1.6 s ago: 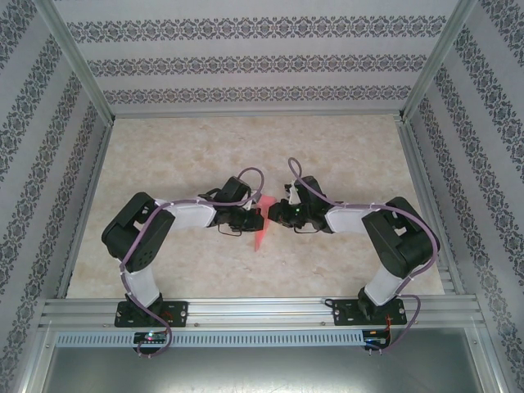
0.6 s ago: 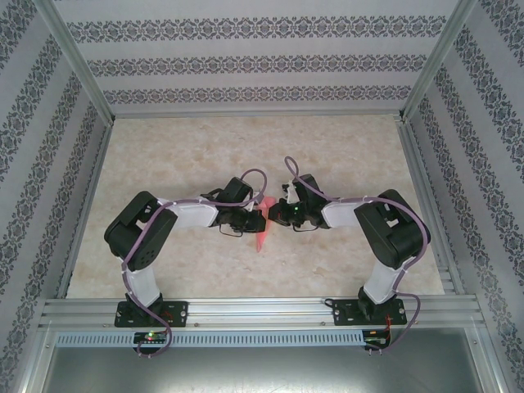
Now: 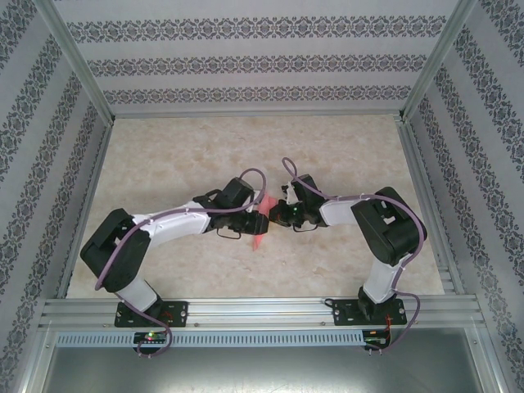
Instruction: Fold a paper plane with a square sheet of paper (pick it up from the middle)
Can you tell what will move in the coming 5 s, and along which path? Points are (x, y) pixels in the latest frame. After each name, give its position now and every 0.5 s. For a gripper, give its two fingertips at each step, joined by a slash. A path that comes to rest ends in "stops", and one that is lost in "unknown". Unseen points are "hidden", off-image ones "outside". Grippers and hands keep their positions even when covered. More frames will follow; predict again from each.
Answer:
robot's left gripper: (259, 227)/(267, 228) (251, 241)/(259, 243) (252, 242)/(255, 243) (252, 242)/(253, 243) (251, 242)/(254, 244) (249, 237)/(255, 240) (255, 234)/(256, 235) (258, 235)/(259, 235) (258, 235)/(259, 236) (257, 236)/(258, 237) (255, 238)/(256, 238)

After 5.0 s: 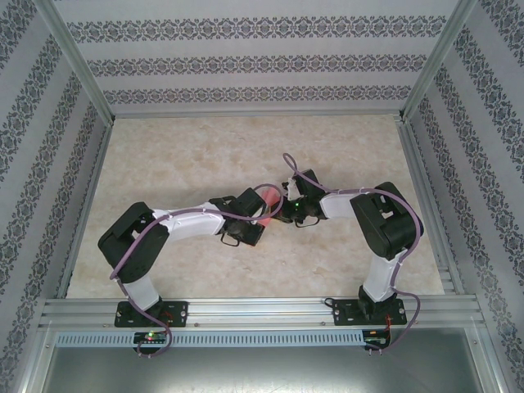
pink paper plane: (266, 212) (267, 213) (267, 213) (267, 213) (265, 213) (261, 213) (258, 213) (253, 214) (248, 216) stops
robot's left gripper: (255, 238)/(256, 238) (255, 240)/(256, 241) (255, 241)/(257, 241) (255, 241)/(257, 242) (255, 241)/(257, 242) (255, 241)/(257, 241) (254, 240)/(255, 241) (252, 241)/(253, 241) (242, 242)/(245, 242) (234, 232)/(242, 234) (232, 232)/(241, 233)
robot's right gripper: (271, 216)/(271, 216) (271, 217)/(271, 217) (271, 217)/(272, 217) (275, 212)/(280, 214) (273, 211)/(275, 212) (271, 211)/(273, 211) (260, 213)/(261, 214) (255, 211)/(256, 211) (251, 211)/(252, 211) (249, 212)/(250, 212) (247, 212)/(248, 213)

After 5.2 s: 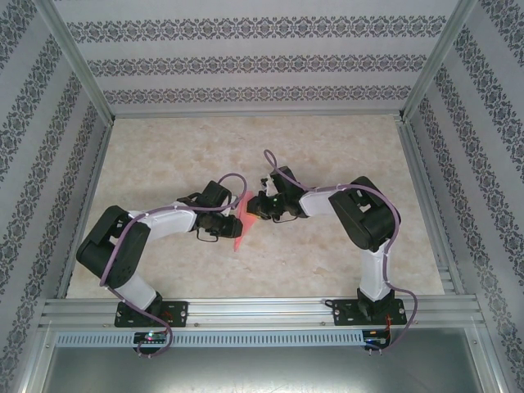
robot's left gripper: (233, 231)/(240, 232) (233, 231)/(238, 231) (232, 231)/(237, 231) (232, 231)/(237, 231) (232, 231)/(236, 231) (232, 231)/(236, 232) (232, 226)/(238, 227) (238, 227)/(239, 227) (238, 237)/(238, 237) (240, 244)/(240, 244) (244, 231)/(244, 231)

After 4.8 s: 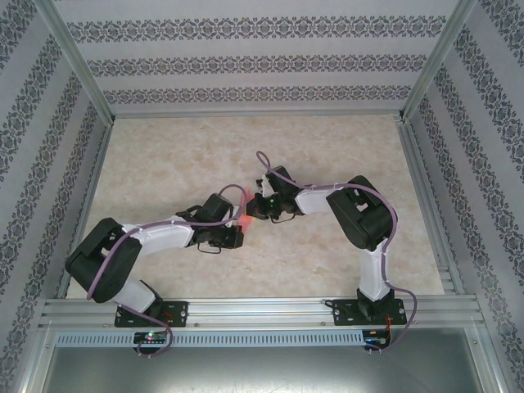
pink paper plane: (244, 215) (245, 215) (247, 214) (251, 211) (254, 209) (255, 208) (257, 205) (258, 202) (258, 204) (257, 207) (257, 208)
robot's left gripper: (242, 242)/(242, 242) (242, 230)/(242, 230) (244, 235)/(244, 235) (247, 232)/(247, 232) (247, 232)/(247, 232) (248, 229)/(249, 229) (249, 226)/(250, 226) (250, 224)/(250, 224) (250, 229)/(252, 229) (245, 217)/(256, 220) (242, 218)/(254, 222)
robot's right gripper: (248, 214)/(248, 214) (248, 214)/(248, 214) (251, 212)/(251, 212) (251, 211)/(252, 212) (247, 210)/(247, 211) (252, 200)/(252, 201) (253, 192)/(254, 192) (257, 177)/(258, 178) (269, 169)/(271, 171) (282, 180)/(291, 183) (287, 202)/(297, 205)

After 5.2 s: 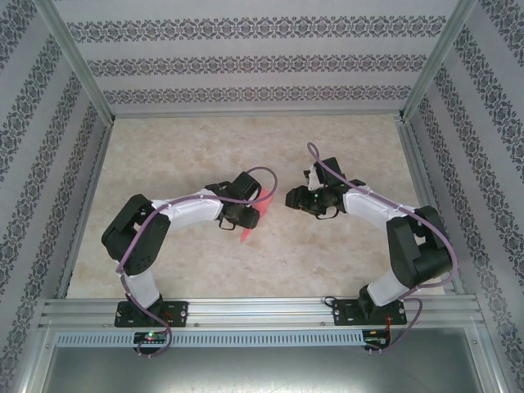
pink paper plane: (256, 209) (253, 209) (249, 208) (251, 208) (251, 207) (250, 207) (250, 207) (252, 208) (251, 207) (257, 207) (269, 215)
robot's left gripper: (241, 217)/(253, 221) (244, 217)/(247, 218) (240, 218)/(240, 219) (242, 218)/(242, 217) (243, 216)/(243, 216) (242, 217)/(243, 217) (243, 217)/(243, 217) (244, 216)/(245, 216) (245, 215)/(245, 215) (244, 215)/(246, 214) (242, 213)/(248, 210)
robot's right gripper: (287, 203)/(298, 207) (275, 207)/(285, 211) (254, 214)/(265, 220) (247, 216)/(257, 223) (244, 212)/(253, 219) (244, 213)/(250, 220) (242, 214)/(248, 220) (249, 223)/(253, 226) (248, 219)/(253, 222) (256, 218)/(256, 218) (273, 225)/(274, 225)

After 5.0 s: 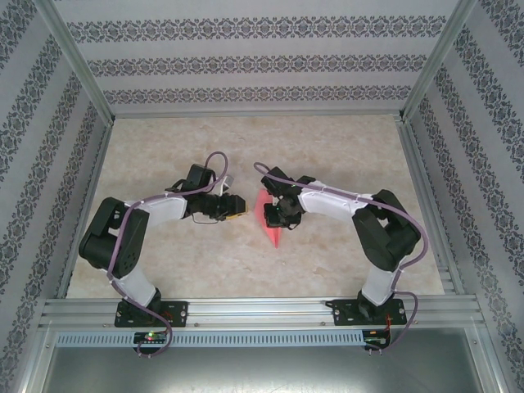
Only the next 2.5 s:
pink paper plane: (269, 215) (263, 216) stops
robot's left gripper: (241, 213)/(248, 210) (237, 217)/(245, 214) (232, 218)/(241, 215) (217, 202)/(232, 201) (165, 190)/(194, 189) (152, 187)/(180, 186)
robot's right gripper: (272, 225)/(274, 225) (266, 229)/(269, 228) (259, 227)/(264, 226) (259, 212)/(271, 211) (302, 192)/(322, 189) (333, 179)/(361, 178)

